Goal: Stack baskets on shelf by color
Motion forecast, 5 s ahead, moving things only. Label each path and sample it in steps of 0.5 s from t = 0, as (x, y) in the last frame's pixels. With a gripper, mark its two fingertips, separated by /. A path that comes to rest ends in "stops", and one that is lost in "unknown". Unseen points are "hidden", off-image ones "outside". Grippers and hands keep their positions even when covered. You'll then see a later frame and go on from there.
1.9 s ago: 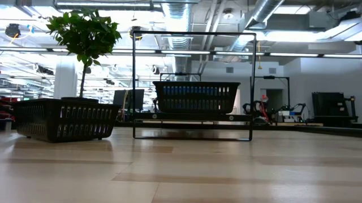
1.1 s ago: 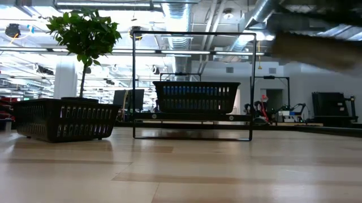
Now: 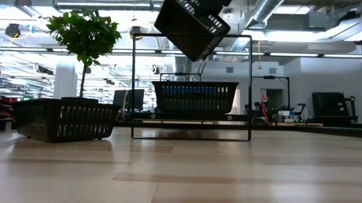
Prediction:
black slotted plastic basket: (192, 26) (205, 38) (208, 48) (209, 51) (210, 54) (211, 56) (209, 63) (204, 61) (201, 80) (201, 94) (201, 94)
robot's left gripper: outside outside outside outside outside outside outside outside outside outside (68, 6)/outside
robot's right gripper: (197, 13)/(197, 13) (212, 24)/(212, 25) (214, 37)/(214, 38) (216, 45)/(215, 45) (215, 49)/(215, 50) (216, 53)/(215, 54) (215, 50)/(214, 53) (208, 47)/(206, 49) (208, 46)/(205, 50) (199, 19)/(196, 29) outside

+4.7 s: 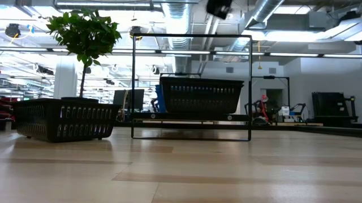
black slotted plastic basket: (66, 120) (57, 120) (48, 120) (44, 121) (60, 121) (75, 122) (85, 122) (85, 122) (85, 122) (88, 120) (107, 104)
robot's left gripper: outside (67, 51)/(53, 36) (53, 111)/(45, 106) (104, 102)/(96, 84) (224, 25)/outside outside outside outside outside outside outside
robot's right gripper: outside/(206, 10) outside outside outside outside outside (82, 59)/(95, 70) (72, 49)/(96, 72) (85, 88)/(106, 99) (107, 107)/(117, 110) (111, 73)/(112, 74)

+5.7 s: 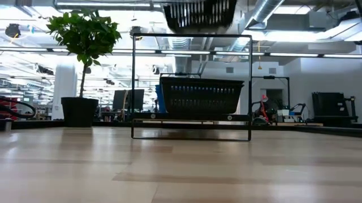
black slotted plastic basket: (200, 8) (199, 34) (198, 60) (197, 75) (198, 75) (198, 75) (198, 79) (198, 87) (199, 91) stops
robot's right gripper: (207, 10)/(207, 10) (205, 39)/(205, 39) (210, 44)/(210, 44) (208, 66)/(208, 67) (210, 63)/(207, 67) (210, 49)/(207, 55) (211, 52)/(210, 53) (215, 64)/(215, 64) outside outside outside

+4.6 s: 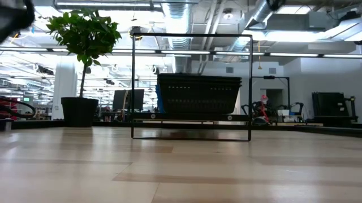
robot's left gripper: outside (61, 5)/outside (51, 38)/(44, 21) outside outside outside outside outside stops
robot's right gripper: outside (280, 3)/(278, 5) (283, 33)/(281, 35) (282, 37)/(281, 39) (279, 45)/(278, 47) (281, 66)/(280, 68) (282, 71)/(281, 72) stops

